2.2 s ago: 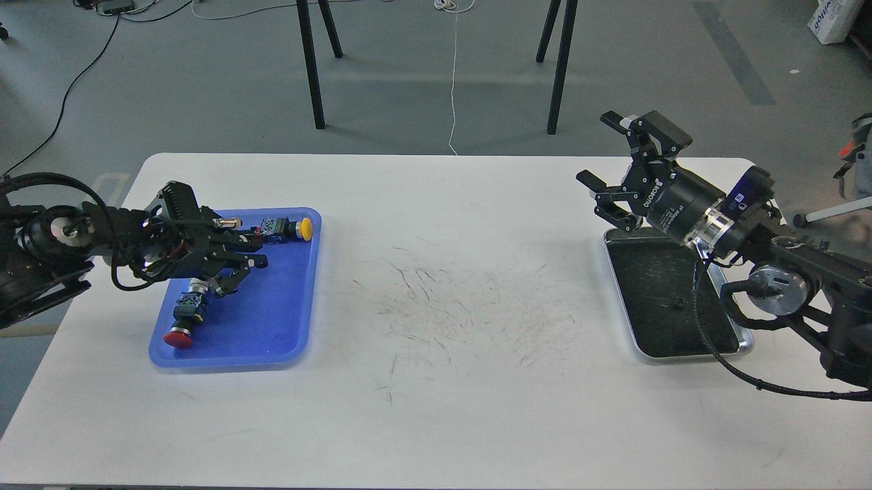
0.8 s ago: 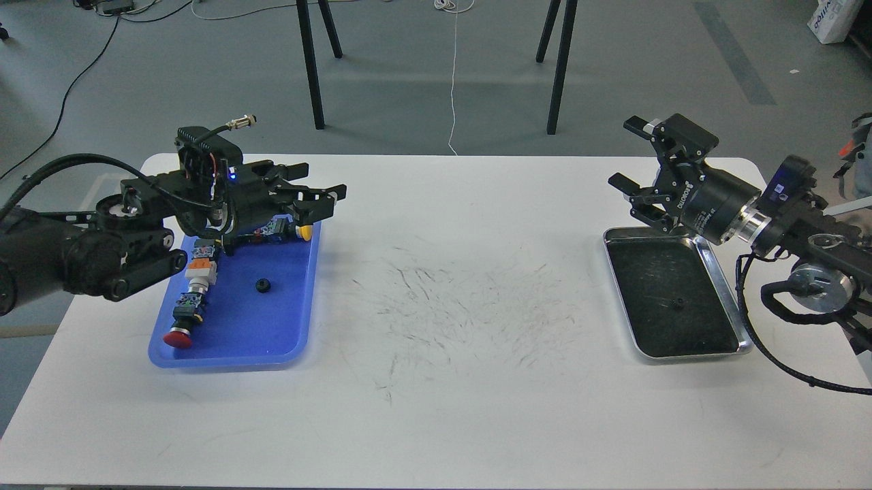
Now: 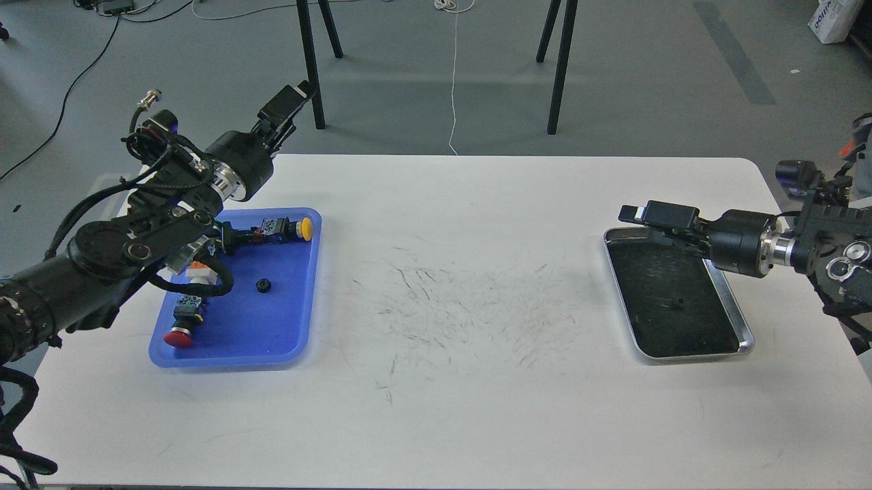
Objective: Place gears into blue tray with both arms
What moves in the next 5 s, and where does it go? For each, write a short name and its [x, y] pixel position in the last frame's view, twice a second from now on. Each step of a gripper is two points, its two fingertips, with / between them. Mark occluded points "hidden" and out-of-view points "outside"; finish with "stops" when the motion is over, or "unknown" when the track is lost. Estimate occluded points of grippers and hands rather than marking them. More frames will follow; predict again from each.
robot's left gripper: [303, 87]/[286, 122] [269, 87]/[270, 133] [269, 104]/[277, 151] [268, 121]/[275, 167] [269, 122]/[276, 168] [268, 123]/[274, 169] [266, 123]/[272, 169] stops
robot's right gripper: [622, 215]/[648, 235] [639, 223]/[667, 243] [641, 279]/[680, 273] [653, 313]/[692, 295] [652, 313]/[685, 296] [659, 313]/[683, 301] [661, 316]/[679, 307] [664, 314]/[672, 310] [667, 283]/[674, 280] [657, 241]/[662, 241] [595, 248]/[599, 248]

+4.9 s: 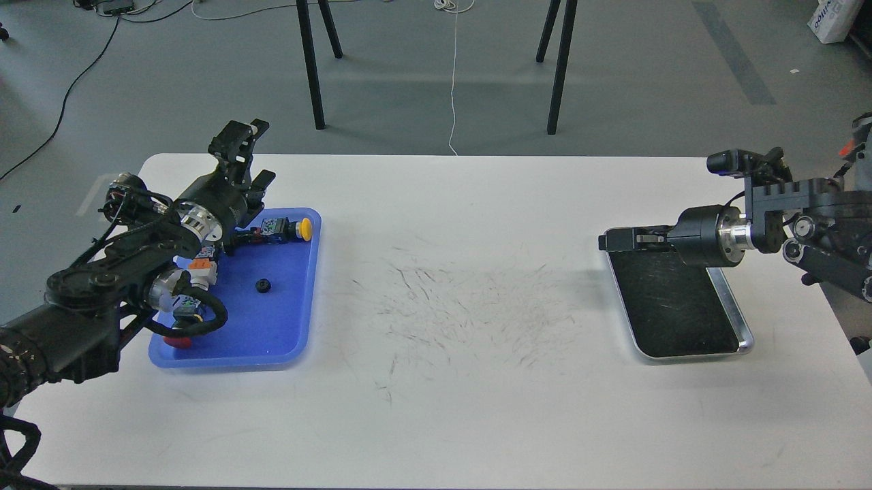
robot's right gripper: [603, 246]/[606, 246] [538, 257]/[541, 258] [477, 263]/[479, 264] [426, 271]/[428, 272] [422, 276]/[425, 277] [438, 277]/[441, 277] [388, 310]/[392, 311] [367, 320]/[372, 321] [377, 324]/[382, 324] [378, 321]/[393, 322] [383, 305]/[415, 310]

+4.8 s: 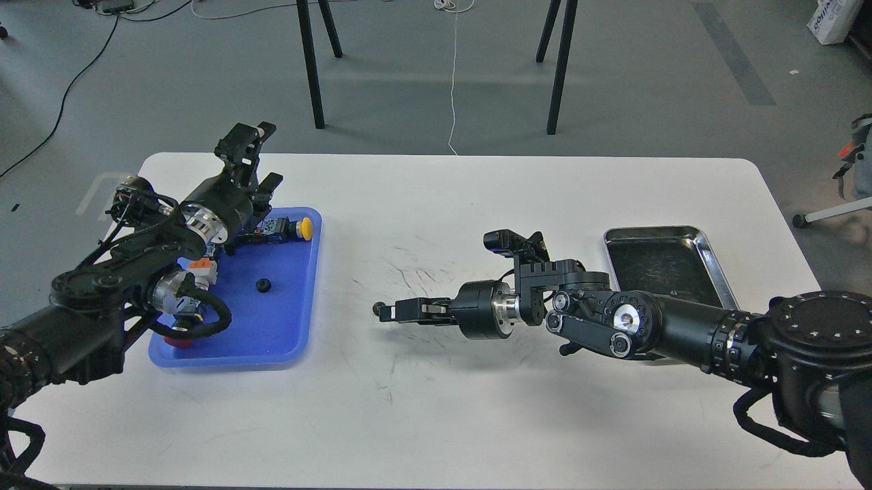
robot's left gripper: [267, 128]/[273, 173] [273, 132]/[275, 176] [305, 136]/[295, 174] [356, 172]/[328, 190] [405, 238]/[369, 225] [412, 290]/[386, 260] [399, 311]/[379, 279] [389, 306]/[376, 284] [382, 307]/[369, 285] [385, 313]/[374, 292] [384, 323]/[374, 305]
robot's right gripper: [380, 317]/[401, 320] [402, 205]/[429, 229] [452, 74]/[462, 116] outside/[600, 21] outside/[676, 27] outside/[703, 31] outside/[694, 44] [702, 2]/[692, 58] [691, 17]/[684, 71] [684, 31]/[680, 84] [678, 35]/[675, 87]

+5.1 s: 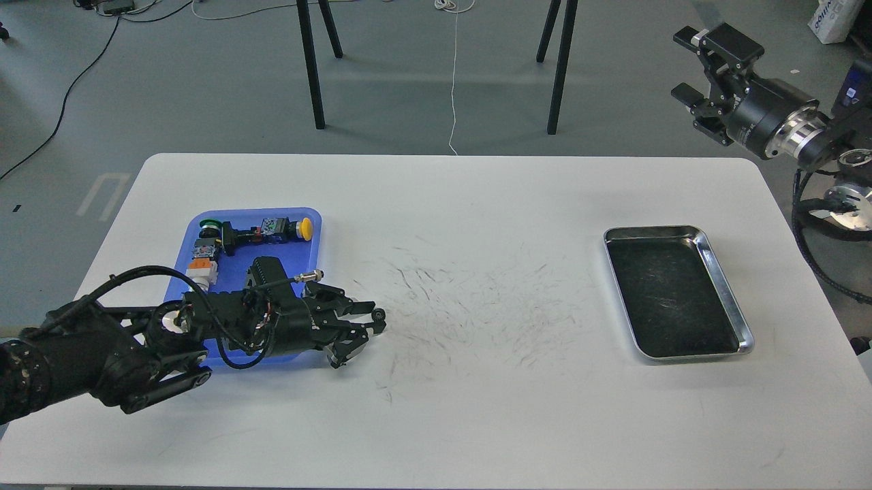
small black gear: [379, 314] [377, 314] [386, 318] [389, 321] [389, 322] [385, 313] [375, 261] [333, 237] [303, 246] [283, 256] [285, 261]
robot's left gripper: [383, 327]/[374, 310] [377, 325]/[369, 310] [391, 324]/[383, 309] [402, 325]/[396, 312] [399, 331]/[391, 315] [394, 320]/[391, 314] [387, 259]/[383, 252] [336, 241]/[332, 235] [296, 252]/[292, 245] [293, 259]/[288, 252] [295, 262]/[290, 254]
robot's right gripper: [677, 36]/[674, 87] [675, 44]/[672, 94] [678, 45]/[675, 95] [680, 45]/[678, 95] [680, 44]/[677, 95] [681, 43]/[678, 94] [682, 47]/[679, 97] [673, 58]/[671, 108] [662, 52]/[659, 102] [629, 99]/[627, 146] [617, 114]/[606, 163]

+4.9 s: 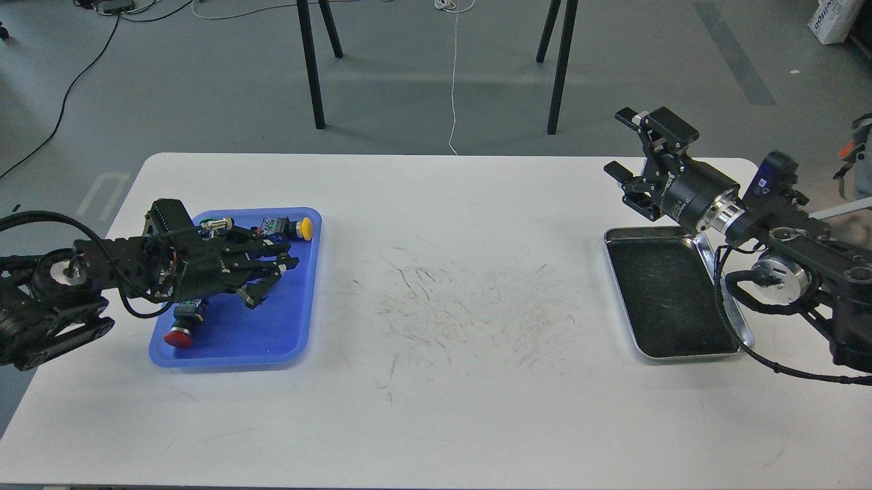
small black gear: [285, 260] [283, 265] [268, 293] [252, 306] [243, 309] stops
robot's left gripper: [294, 262]/[290, 254] [292, 268]/[288, 260] [281, 296]/[277, 287] [266, 315]/[259, 297] [243, 308]/[229, 279] [256, 269]/[234, 238] [278, 209]/[242, 190] [290, 142]/[253, 150] [283, 79]/[277, 123] [280, 77]/[300, 126] [247, 67]/[285, 115]
robot's right gripper: [619, 115]/[608, 164] [614, 98]/[601, 149] [612, 85]/[598, 136] [613, 85]/[599, 136] [612, 85]/[598, 136] [621, 83]/[607, 135] [633, 113]/[621, 162] [639, 118]/[627, 166] [663, 121]/[646, 169] [700, 138]/[671, 185] [713, 138]/[675, 182]

